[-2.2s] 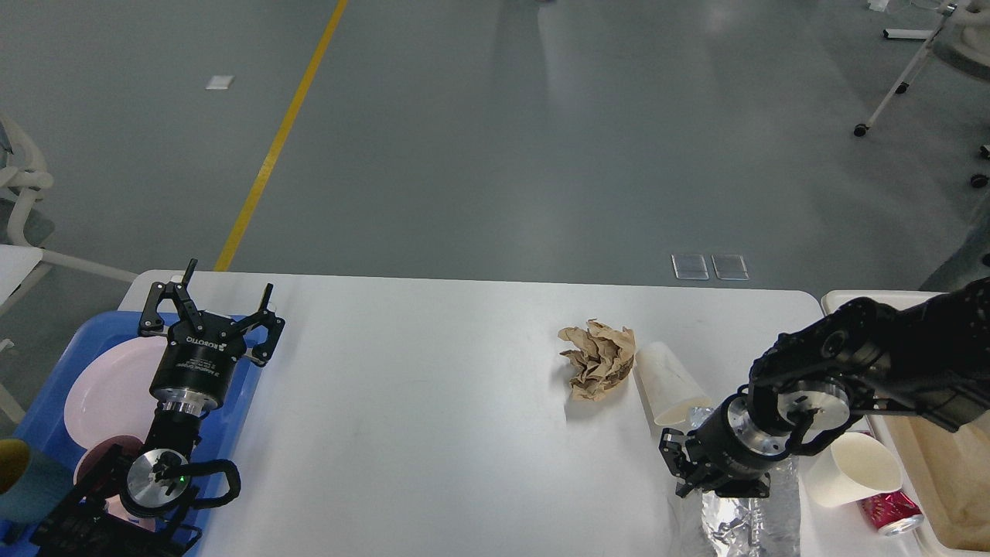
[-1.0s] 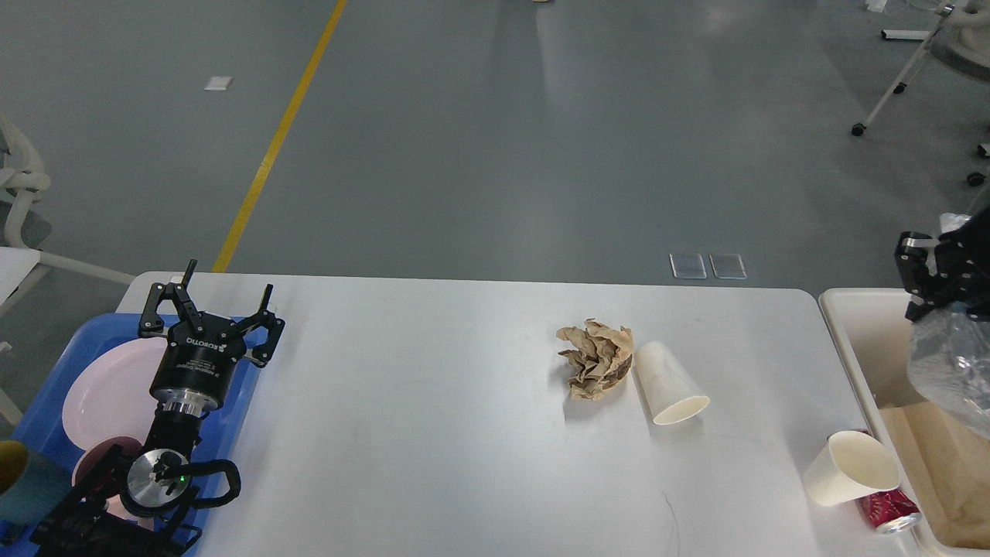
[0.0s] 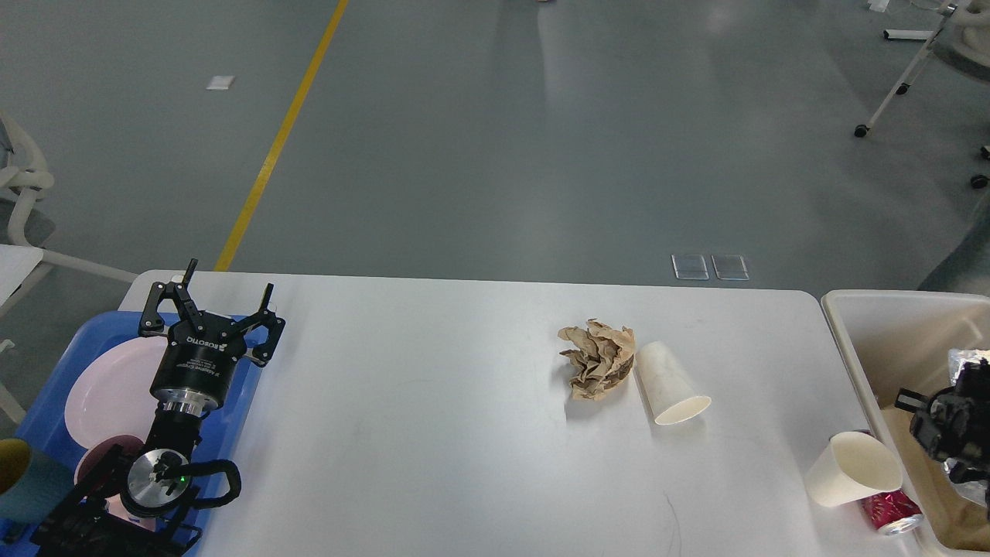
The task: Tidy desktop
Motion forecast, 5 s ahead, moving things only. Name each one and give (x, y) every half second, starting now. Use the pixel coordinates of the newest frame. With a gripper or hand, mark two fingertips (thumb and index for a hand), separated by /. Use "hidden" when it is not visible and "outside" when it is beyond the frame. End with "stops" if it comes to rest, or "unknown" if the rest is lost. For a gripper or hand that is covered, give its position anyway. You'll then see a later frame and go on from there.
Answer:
silver foil bag: (971, 424) (965, 437) (955, 440) (940, 440) (928, 441) (928, 441) (928, 441) (928, 441) (928, 441) (928, 441) hidden
robot's right gripper: (946, 406)/(946, 406) (935, 419)/(935, 419) (900, 400)/(973, 426) (905, 360)/(978, 388) (810, 310)/(884, 336) (720, 314)/(811, 328) (704, 318)/(794, 331) (620, 292)/(695, 302) (561, 303)/(618, 327) (567, 332)/(620, 357) (572, 343)/(622, 370)

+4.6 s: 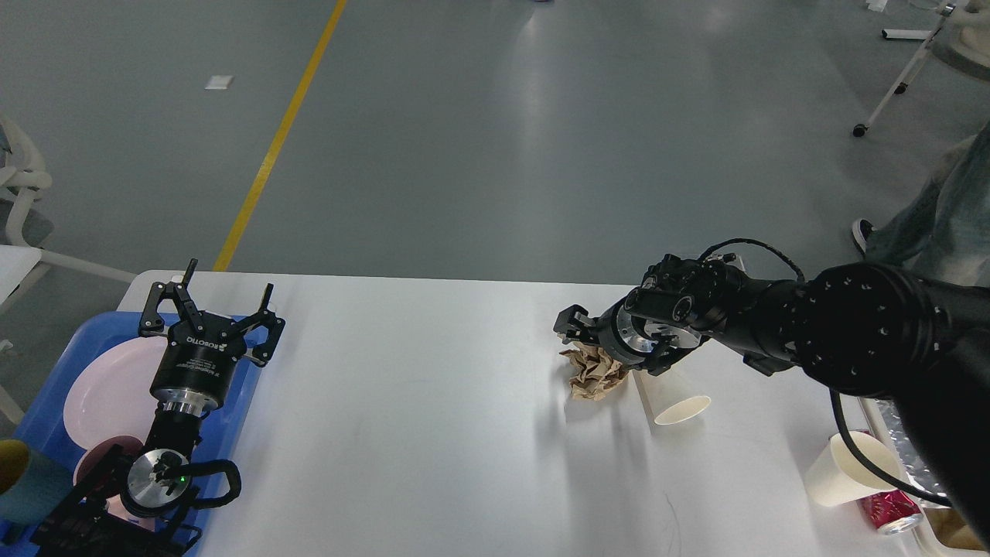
crumpled brown paper: (599, 359) (599, 359) (597, 359) (592, 359) (658, 334) (734, 303) (877, 277) hidden hidden hidden hidden
robot's right gripper: (565, 341)/(618, 366) (573, 342)/(621, 369) (590, 371)/(590, 371) (583, 375)/(583, 375) (628, 338)/(628, 338) (757, 313)/(757, 313) (857, 279)/(857, 279) outside outside outside outside

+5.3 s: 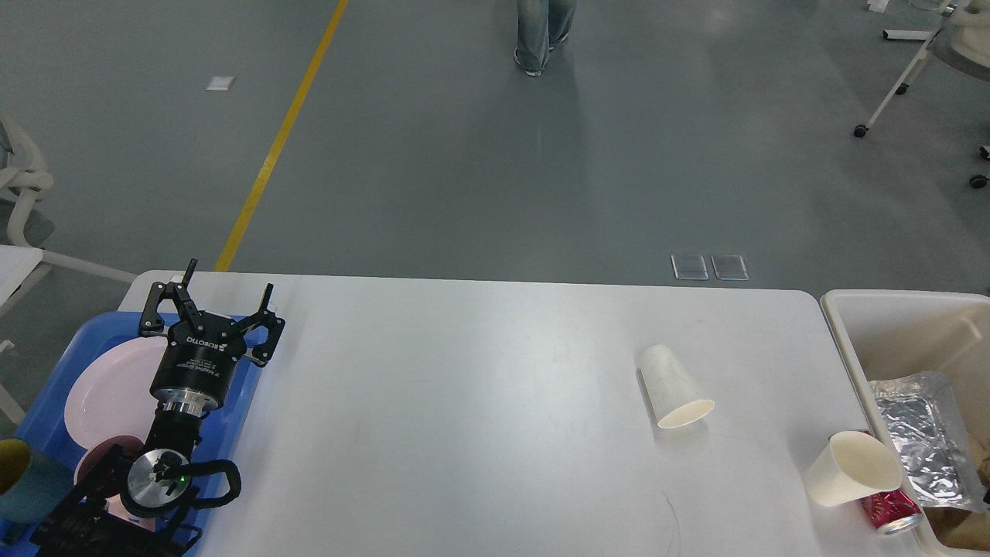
crumpled brown paper: (987, 464) (946, 422) (895, 374) (893, 371) (893, 371) (893, 371) (893, 371) hidden hidden hidden (893, 371)
robot's right gripper: outside outside (868, 297)/(944, 324) (758, 277)/(848, 285) (743, 258)/(833, 274) (706, 296)/(782, 314) (640, 346)/(701, 357) (652, 359)/(708, 361) (645, 376)/(701, 379) (653, 390)/(685, 392) (680, 395)/(680, 395)

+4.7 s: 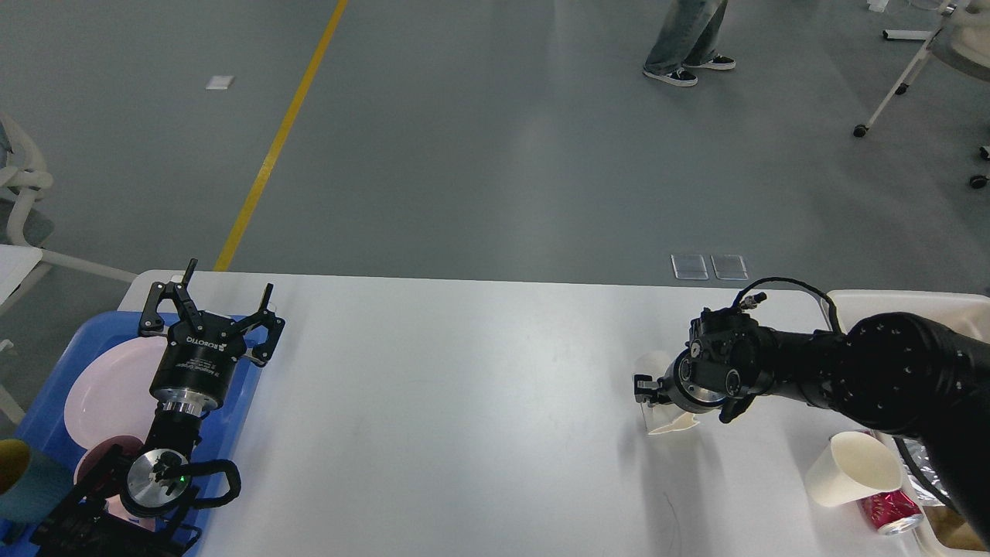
white paper cup: (668, 395) (681, 379) (733, 344) (790, 336) hidden hidden (962, 418) (948, 432) (939, 448) hidden hidden
robot's right gripper: (660, 395)/(673, 397) (689, 380)/(689, 380) (736, 340)/(736, 340) (800, 331)/(800, 331) (905, 285)/(905, 285) outside (962, 419)/(962, 419) (929, 428)/(958, 451) (919, 405)/(978, 452) (922, 380)/(980, 425) (825, 296)/(901, 317)

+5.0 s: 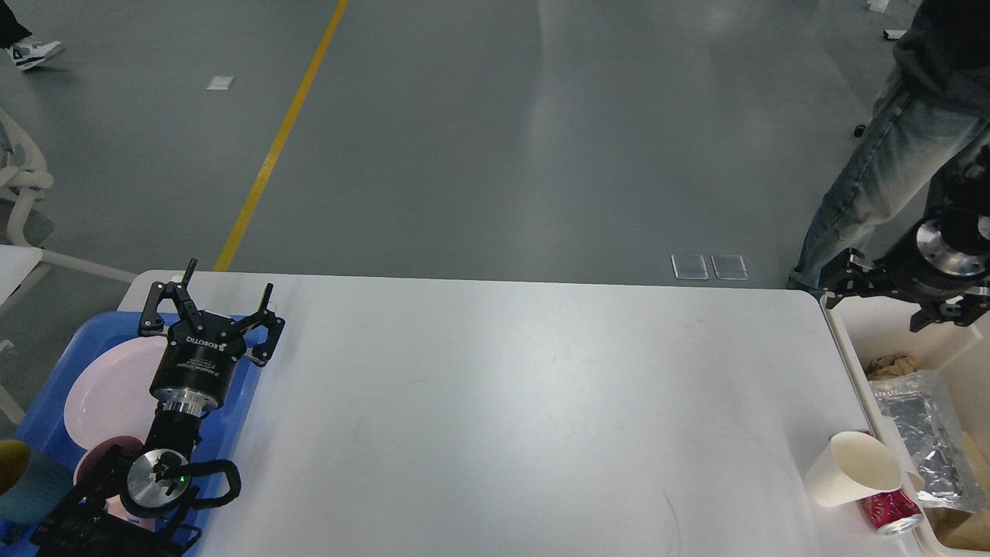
white paper cup: (852, 470) (852, 470) (852, 470) (852, 470) (852, 470) (852, 470) (846, 476) (830, 474) (907, 388) (958, 326) hidden
human hand on the left: outside outside outside outside (88, 4)/(96, 15) (278, 17)/(283, 35) (388, 57)/(389, 74) (517, 60)/(519, 77) (417, 73)/(411, 88) (503, 57)/(499, 72) (521, 6)/(510, 17)
human hand on the right: outside outside outside outside outside outside outside outside (642, 6)/(654, 6) outside (571, 29)/(572, 42)
robot's right gripper: (819, 295)/(896, 314) (765, 337)/(858, 344) (784, 342)/(872, 355) (787, 381)/(864, 404) (792, 434)/(862, 459) (793, 442)/(834, 461) (813, 456)/(813, 456) (791, 441)/(791, 441) (860, 351)/(860, 351) (934, 289)/(934, 289) outside

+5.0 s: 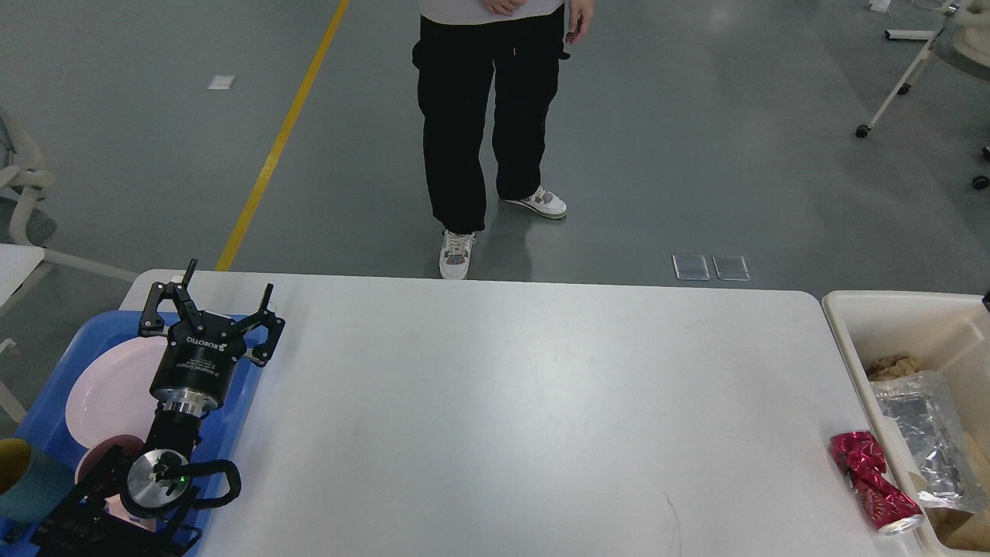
white paper cup: hidden (964, 423) (940, 451) (935, 452) (933, 445) (933, 446) (933, 446) (933, 446) (933, 446) hidden hidden
human hand on the right: (571, 29)/(572, 42) (519, 65)/(518, 82) (515, 73)/(515, 88) outside outside outside outside outside outside outside outside
robot's right gripper: outside (956, 389)/(956, 389) (925, 405)/(966, 433) (915, 399)/(977, 441) (923, 350)/outside (819, 301)/(903, 312) (798, 356)/(894, 361) (812, 364)/(898, 376) (837, 433)/(909, 443) (838, 452)/(906, 461) (836, 469)/(894, 476)

